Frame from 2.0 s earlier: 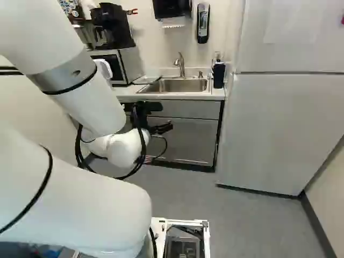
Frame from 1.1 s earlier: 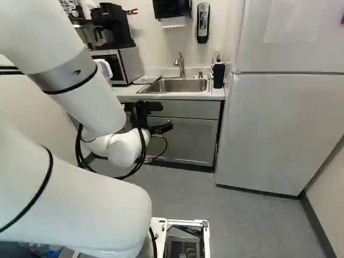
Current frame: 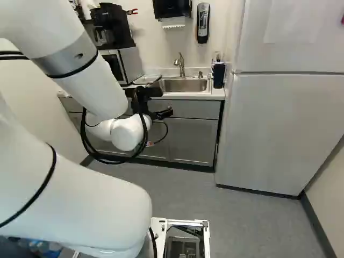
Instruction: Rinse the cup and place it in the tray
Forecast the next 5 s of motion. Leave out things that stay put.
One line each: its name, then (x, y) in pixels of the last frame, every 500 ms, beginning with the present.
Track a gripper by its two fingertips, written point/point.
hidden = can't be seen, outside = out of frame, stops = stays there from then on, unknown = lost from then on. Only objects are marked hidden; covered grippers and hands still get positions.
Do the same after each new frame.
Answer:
black gripper with orange tips: (142, 110)/(171, 111) (142, 102)/(172, 103) (142, 95)/(172, 95) (142, 88)/(172, 89) (142, 83)/(172, 83) (142, 78)/(172, 78) (142, 73)/(172, 73) (141, 68)/(172, 69) (141, 64)/(172, 64) (141, 59)/(172, 59) (141, 56)/(171, 56)

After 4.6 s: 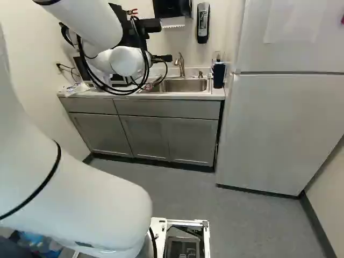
dark blue cup: (219, 76) (219, 76) (219, 76) (219, 76) (219, 76) (220, 77) (216, 78) (211, 79) (203, 80) (196, 81) (201, 83)
metal faucet handle: (181, 56) (181, 56) (181, 56) (181, 56) (181, 56) (181, 56) (174, 57) (167, 57) (155, 58) (146, 59) (147, 59)

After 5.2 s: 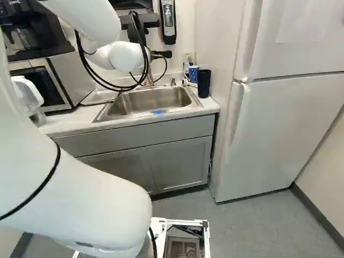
black gripper with orange tips: (141, 54)/(171, 54) (141, 54)/(171, 54) (141, 54)/(171, 54) (142, 53)/(171, 53) (143, 53)/(171, 53) (144, 53)/(170, 53) (145, 54)/(169, 54) (146, 56)/(169, 56) (147, 58)/(170, 58) stops

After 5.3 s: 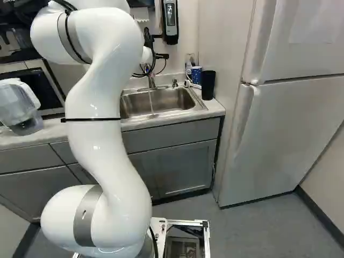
black gripper with orange tips: (148, 56)/(169, 56) (147, 56)/(169, 56) (146, 56)/(168, 56) (144, 58)/(167, 58) (141, 61)/(166, 62) (137, 68)/(164, 68) (133, 76)/(162, 77) (131, 90)/(161, 90) (131, 96)/(160, 97) (132, 95)/(161, 97) (135, 92)/(163, 97)

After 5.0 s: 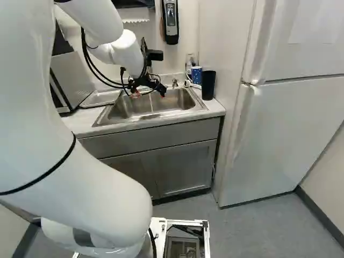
black gripper with orange tips: (135, 92)/(163, 97) (139, 88)/(165, 94) (143, 86)/(169, 91) (146, 83)/(173, 87) (149, 81)/(176, 84) (150, 79)/(177, 84) (155, 76)/(180, 82) (163, 72)/(186, 78) (171, 68)/(192, 76) (177, 66)/(197, 74) (182, 68)/(202, 77)

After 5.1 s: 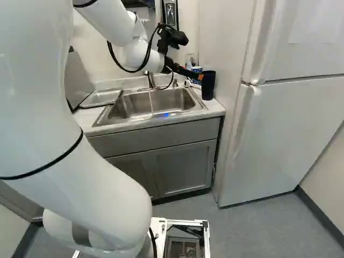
black gripper with orange tips: (183, 68)/(203, 78) (188, 71)/(206, 80) (191, 74)/(208, 83) (194, 75)/(210, 84) (197, 75)/(212, 84) (200, 75)/(215, 84) (202, 76)/(216, 85) (204, 77)/(218, 86) (209, 79)/(220, 86) (210, 77)/(220, 83) (211, 74)/(221, 80)

